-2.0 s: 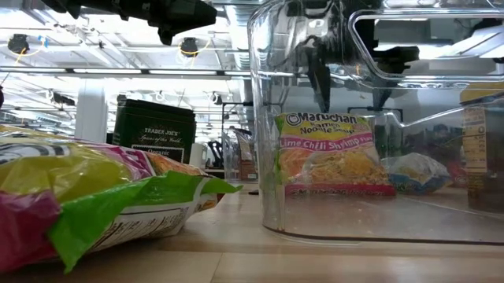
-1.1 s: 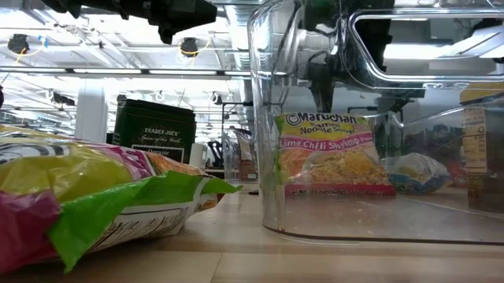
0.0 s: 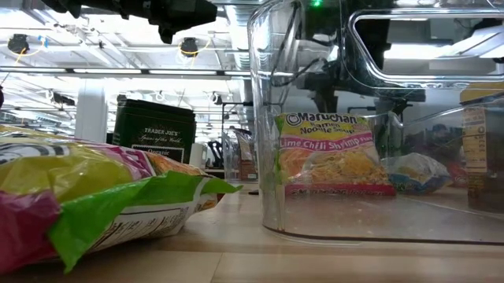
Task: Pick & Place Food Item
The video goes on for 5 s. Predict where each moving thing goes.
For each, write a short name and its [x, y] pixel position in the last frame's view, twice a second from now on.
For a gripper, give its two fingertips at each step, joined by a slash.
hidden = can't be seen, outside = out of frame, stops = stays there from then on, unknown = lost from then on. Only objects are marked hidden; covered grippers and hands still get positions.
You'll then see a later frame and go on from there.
spice jar with green label: hidden hidden hidden [360, 150] [358, 130] [348, 94] [328, 82] [315, 88] [311, 98] hidden hidden
robot's right gripper: [329, 144]/[372, 146] [331, 144]/[368, 146] [333, 144]/[367, 146] [333, 144]/[367, 146] [335, 122]/[368, 123] [327, 100]/[357, 101] [308, 86]/[335, 88] [297, 89]/[320, 93] [291, 109]/[315, 112] [288, 125]/[312, 127] [288, 136]/[311, 137]

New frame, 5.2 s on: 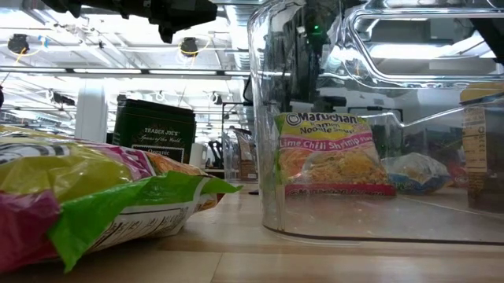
robot's right gripper: [286, 140]/[310, 141] [270, 135]/[292, 139] [264, 132]/[285, 137] [265, 133]/[285, 137] [265, 133]/[280, 134] [262, 144]/[275, 144] [265, 146]/[278, 147] [263, 146]/[279, 147] [263, 140]/[281, 140] [268, 115]/[286, 118] [283, 96]/[302, 104]

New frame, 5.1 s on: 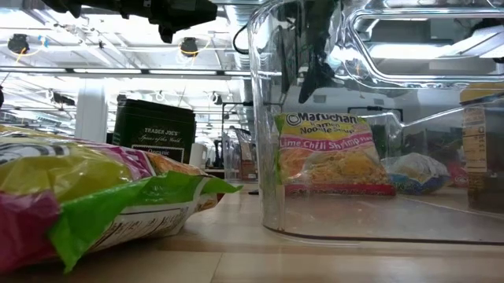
robot's right gripper: [282, 95]/[300, 103] [281, 91]/[296, 100] [277, 86]/[287, 97] [275, 84]/[285, 96] [285, 88]/[293, 98] [289, 89]/[290, 91] [283, 83]/[283, 84] [286, 91]/[286, 91] [259, 79]/[259, 80] [261, 88]/[261, 89] [297, 61]/[297, 63]

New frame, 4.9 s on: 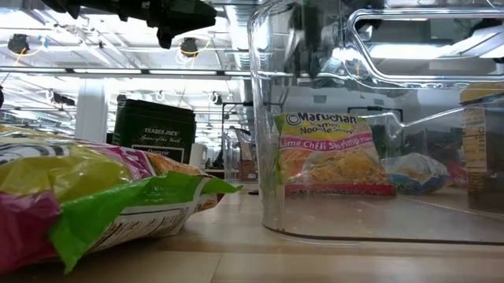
robot's left gripper: [215, 21]/[216, 14] [215, 21]/[216, 14] [215, 21]/[216, 13] [216, 14]/[217, 6] outside outside [162, 27]/[154, 18] [165, 12]/[161, 4] [144, 21]/[144, 21] [140, 74]/[140, 74] [180, 44]/[180, 44]
robot's right gripper: [285, 69]/[285, 72] [358, 33]/[356, 37] [388, 37]/[385, 41] [390, 36]/[387, 39] [388, 32]/[384, 35] [386, 29]/[382, 32] [384, 31]/[381, 34] [384, 31]/[381, 34] [384, 30]/[380, 33] [376, 35]/[373, 37] [366, 25]/[363, 26]

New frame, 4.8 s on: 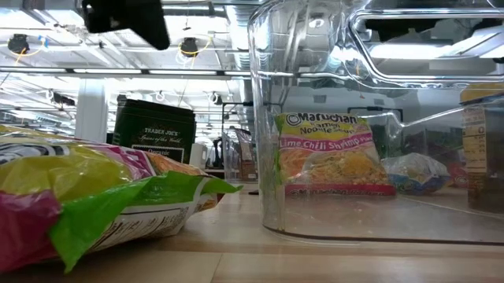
robot's left gripper: [165, 47]/[165, 47] [169, 64]/[169, 64] [157, 66]/[157, 66] [158, 67]/[158, 67] [160, 67]/[163, 61] [162, 70]/[166, 51] [180, 59]/[188, 34] [168, 70]/[173, 45] [159, 99]/[162, 81] [156, 114]/[159, 99] [156, 114]/[157, 100]
robot's right gripper: [368, 24]/[365, 26] [367, 29]/[364, 30] [368, 30]/[365, 31] [369, 31]/[366, 32] [370, 34]/[368, 35] stops

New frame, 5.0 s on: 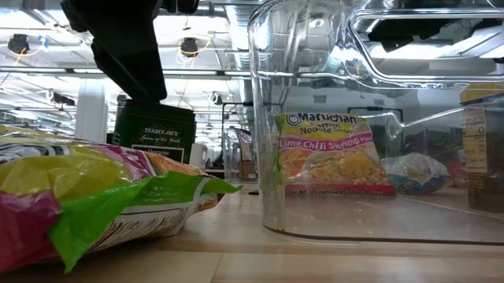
dark green Trader Joe's spice tin: [153, 151] [154, 151] [155, 150] [156, 150] [156, 150] [161, 135] [171, 109] [180, 83] [198, 24] [216, 5] [257, 38]
robot's left gripper: [156, 114]/[157, 100] [150, 131]/[150, 122] [156, 136]/[159, 130] [157, 135]/[155, 134] [157, 134]/[154, 134] [157, 134]/[155, 134] [157, 134]/[155, 134] [171, 94]/[171, 86] [191, 16]/[193, 5] [210, 4]/[216, 0] [241, 30]/[245, 27]

